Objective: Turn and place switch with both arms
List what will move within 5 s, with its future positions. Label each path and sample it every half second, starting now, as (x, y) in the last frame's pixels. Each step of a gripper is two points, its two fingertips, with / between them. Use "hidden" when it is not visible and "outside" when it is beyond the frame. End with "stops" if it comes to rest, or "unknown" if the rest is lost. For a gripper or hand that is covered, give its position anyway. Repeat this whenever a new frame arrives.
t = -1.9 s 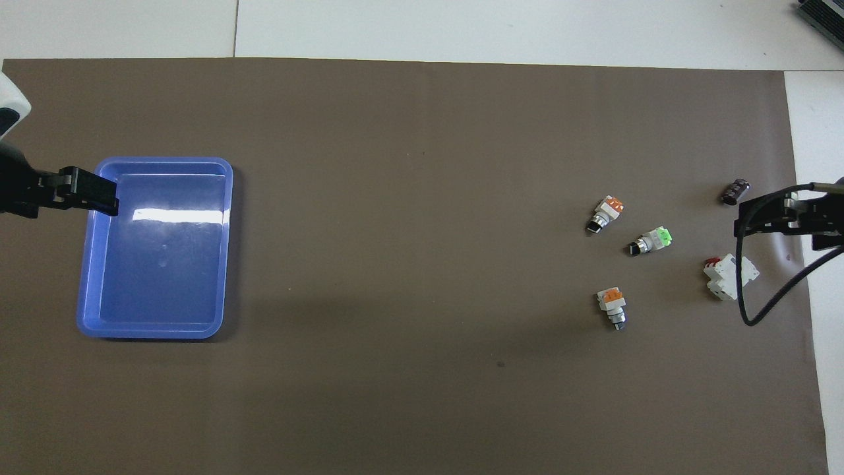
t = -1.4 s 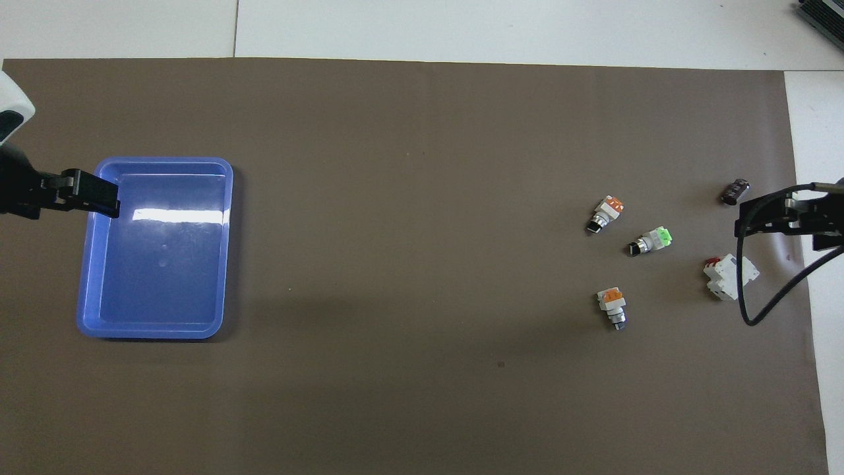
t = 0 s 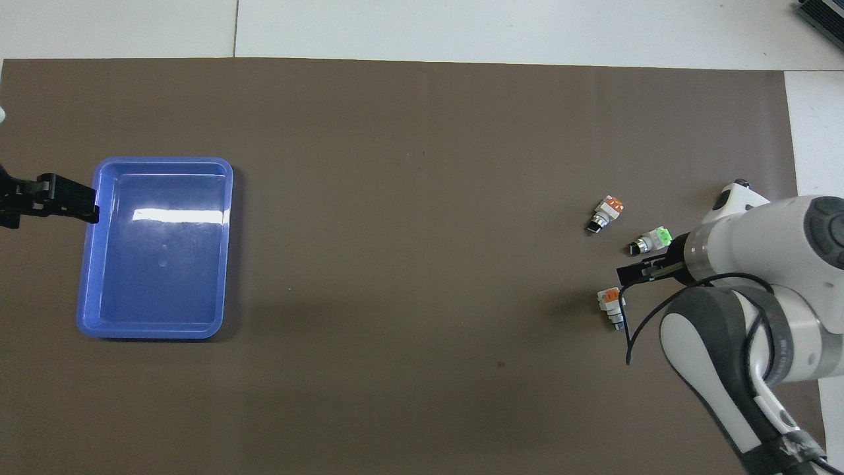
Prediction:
white and orange selector switch: (612, 306) (612, 306) (612, 306) (612, 306) (588, 300) (564, 293) (481, 268) (398, 242) (374, 235) stops
robot's left gripper: (91, 214)/(16, 220) (91, 214)/(16, 220) (90, 214)/(15, 220) (89, 214)/(14, 220) (89, 215)/(14, 220) (89, 215)/(14, 220) (90, 215)/(15, 221) (121, 217)/(45, 217) (210, 193)/(154, 198) (278, 180)/(235, 182) (345, 195)/(302, 188)
robot's right gripper: (672, 260)/(622, 274) (640, 273)/(598, 290) (626, 277)/(588, 298) (618, 286)/(595, 298) (611, 297)/(592, 301) (568, 287)/(548, 274) (489, 272)/(478, 245) (401, 269)/(399, 236) (381, 259)/(381, 226) stops

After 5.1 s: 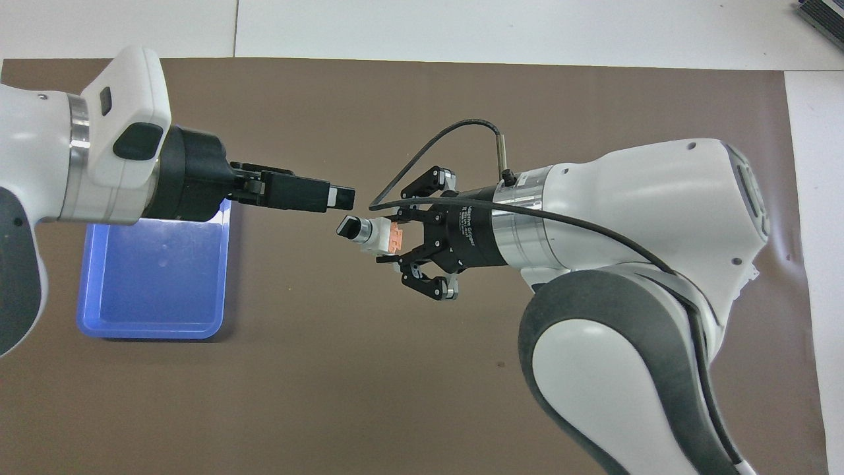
robot's left gripper: (347, 197)/(306, 189) (348, 200)/(322, 191) (360, 215)/(339, 206) (356, 222)/(341, 215) (352, 223)/(345, 219) (351, 224)/(346, 222) (348, 230)/(343, 229) (348, 231)/(342, 233) (348, 230)/(343, 236) (350, 229)/(347, 237) (353, 224)/(352, 233)

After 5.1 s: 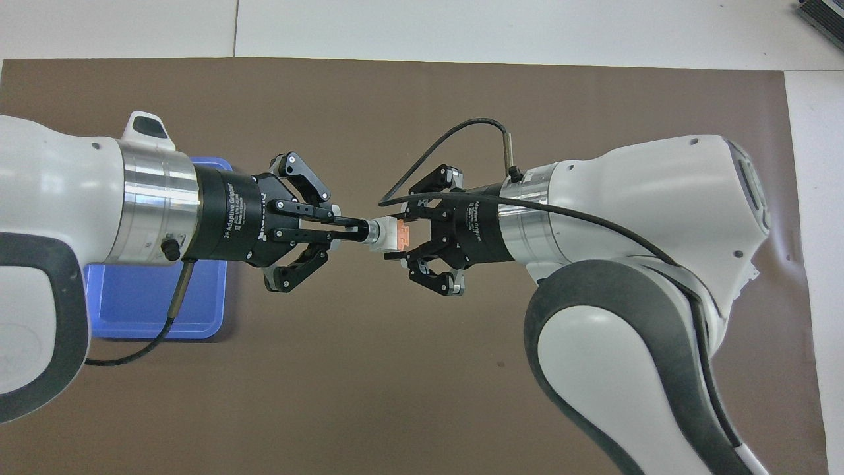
white and orange selector switch: (380, 234) (380, 234) (356, 236) (208, 277) (155, 267) (111, 258) stops
robot's left gripper: (353, 224)/(352, 233) (352, 224)/(352, 233) (332, 228)/(332, 236) (187, 269)/(184, 276) (78, 274)/(75, 279) (89, 252)/(85, 255) (87, 243)/(72, 255) (112, 180)/(71, 199) (159, 173)/(107, 180) (95, 206)/(31, 204) (89, 210)/(5, 205)
robot's right gripper: (389, 255)/(389, 222) (388, 256)/(388, 222) (387, 279)/(385, 204) (407, 283)/(401, 208) (437, 290)/(423, 215) (561, 268)/(523, 209) (704, 230)/(644, 207) (790, 229)/(727, 213) (815, 228)/(743, 217) (811, 228)/(738, 219) (806, 235)/(732, 226)

